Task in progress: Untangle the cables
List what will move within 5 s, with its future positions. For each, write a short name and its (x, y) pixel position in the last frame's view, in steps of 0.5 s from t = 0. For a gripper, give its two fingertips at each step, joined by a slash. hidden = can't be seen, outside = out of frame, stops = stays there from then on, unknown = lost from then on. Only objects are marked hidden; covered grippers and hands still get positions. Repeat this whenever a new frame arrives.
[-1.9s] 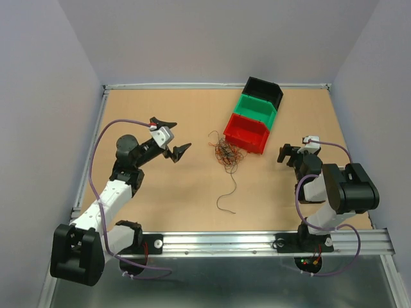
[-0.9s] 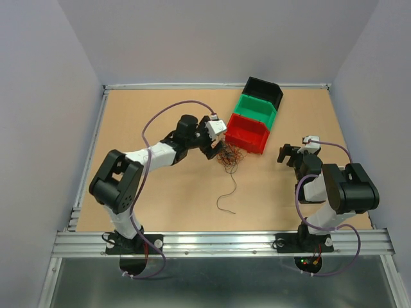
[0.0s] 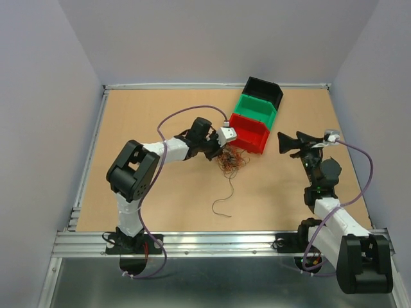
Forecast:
tangled orange and dark cable bundle: (231, 159) (229, 166) (225, 167) (222, 145) (217, 145) (206, 157) (202, 167) stops
thin dark cable: (225, 191) (221, 200) (218, 201) (239, 189) (244, 186) (240, 187) (240, 187) (240, 187) (240, 187) (243, 185) (249, 183)
thin dark cable: (231, 160) (229, 167) (224, 168) (221, 148) (218, 149) (209, 162) (205, 172) (207, 175) stops
robot's left gripper: (223, 154)/(223, 154) (222, 160)/(222, 160) (220, 156)/(220, 156) (193, 131)/(193, 131) (177, 122)/(177, 122) (191, 131)/(191, 131) (189, 130)/(197, 140) (176, 119)/(192, 134) (175, 118)/(192, 133) (176, 119)/(192, 135) (178, 120)/(194, 137)
robot's right gripper: (278, 132)/(295, 131) (246, 158)/(255, 155) (232, 166)/(232, 166) (251, 151)/(251, 151) (262, 155)/(262, 155) (225, 172)/(226, 172) (234, 158)/(250, 157) (253, 168)/(274, 172) (249, 159)/(269, 164) (266, 159)/(266, 160) (261, 149)/(261, 149)

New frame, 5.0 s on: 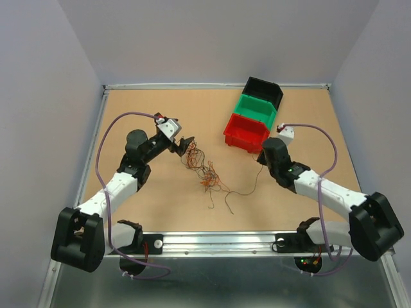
thin dark cable: (249, 183) (258, 133) (263, 83) (266, 70) (268, 68) (272, 63) (267, 75) (260, 88) (259, 92) (259, 94) (259, 96)
robot's right gripper: (262, 151)/(262, 151) (256, 98)/(256, 98) (266, 46)/(266, 46) (276, 37)/(276, 37) (277, 37)/(277, 37) (287, 22)/(287, 22) (279, 46)/(279, 46) (260, 81)/(260, 81) (263, 81)/(263, 81) (258, 87)/(270, 91) (260, 77)/(277, 83)

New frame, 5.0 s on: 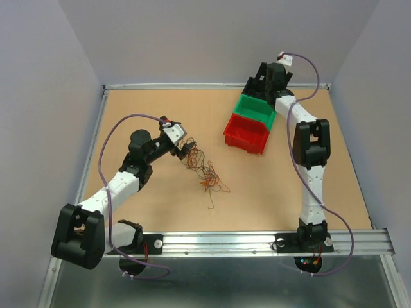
tangled orange and dark cable bundle: (202, 168) (202, 168) (202, 168) (202, 168) (202, 168) (202, 168) (202, 168) (202, 168) (202, 168) (206, 173) (213, 183)
thin dark cable: (207, 175) (207, 175) (207, 175) (207, 175) (207, 175) (207, 175) (207, 175) (207, 175) (207, 175) (209, 178) (216, 186)
robot's left gripper: (181, 124)/(195, 141) (176, 120)/(192, 136) (180, 122)/(194, 140) (180, 123)/(194, 141) (181, 124)/(194, 141) (181, 124)/(194, 142) (185, 127)/(197, 146) (185, 127)/(197, 146) (186, 127)/(197, 146) (192, 132)/(200, 154) (203, 145)/(207, 169)
robot's right gripper: (260, 76)/(277, 83) (215, 111)/(232, 109) (223, 170)/(234, 166) (220, 178)/(228, 173) (217, 189)/(224, 184) (217, 189)/(217, 189) (218, 186)/(223, 179) (214, 193)/(222, 186) (211, 190)/(216, 186) (216, 180)/(216, 180) (227, 183)/(227, 183)

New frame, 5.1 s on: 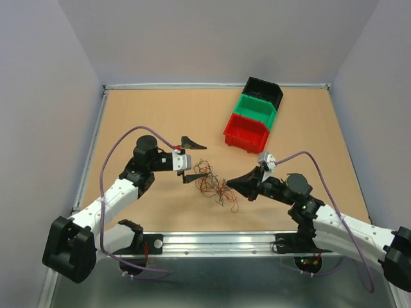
tangled orange and dark cable bundle: (215, 185) (217, 191) (221, 189) (225, 186) (225, 184) (219, 175) (207, 166) (211, 167) stops
thin dark cable: (217, 187) (218, 191) (224, 188) (232, 183) (240, 162) (248, 90) (260, 64) (265, 58) (264, 65) (263, 80) (263, 89)
robot's left gripper: (207, 149)/(208, 173) (221, 172)/(218, 190) (223, 183)/(221, 194) (225, 188)/(223, 196) (226, 186)/(226, 186) (222, 173)/(222, 173) (213, 155)/(214, 162) (210, 149)/(213, 162) (208, 147)/(212, 160) stops
robot's right gripper: (226, 183)/(226, 183) (221, 185)/(221, 185) (225, 178)/(225, 178) (238, 175)/(238, 175) (257, 140)/(257, 140) (260, 58)/(260, 58) (290, 17)/(290, 17) (284, 23)/(284, 23) (271, 44)/(271, 44) (277, 65)/(277, 65) (269, 90)/(269, 90)

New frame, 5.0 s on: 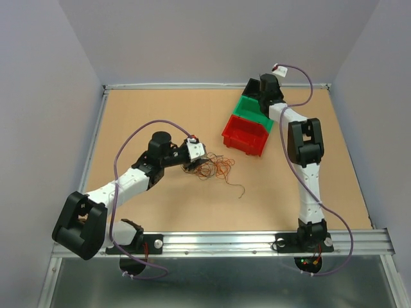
red bin: (245, 135) (245, 135) (245, 135) (245, 135) (245, 135) (245, 136) (241, 143) (243, 142) stops
robot's right gripper: (269, 90)/(269, 90) (274, 67)/(274, 67) (273, 64)/(273, 64) (263, 84)/(263, 84) (272, 81)/(272, 81) (263, 94)/(263, 94) (259, 106)/(267, 103) (255, 93)/(264, 90) (269, 86)/(278, 85) (265, 79)/(275, 79) (257, 81)/(265, 79)

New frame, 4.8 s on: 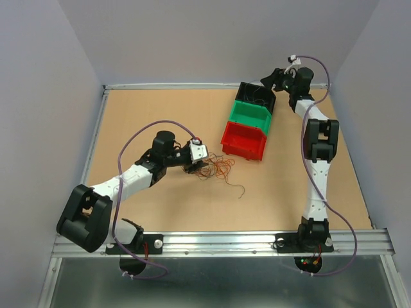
red bin: (243, 141) (243, 141) (243, 141) (243, 141) (241, 141) (236, 141) stops
robot's right gripper: (260, 81)/(269, 80) (253, 81)/(258, 80) (255, 84)/(255, 84) (257, 95)/(257, 95) (256, 99)/(261, 96) (256, 76)/(268, 70) (235, 83)/(245, 77) (237, 125)/(246, 120) (236, 158)/(244, 154) (218, 169)/(224, 161) (212, 168)/(219, 159)

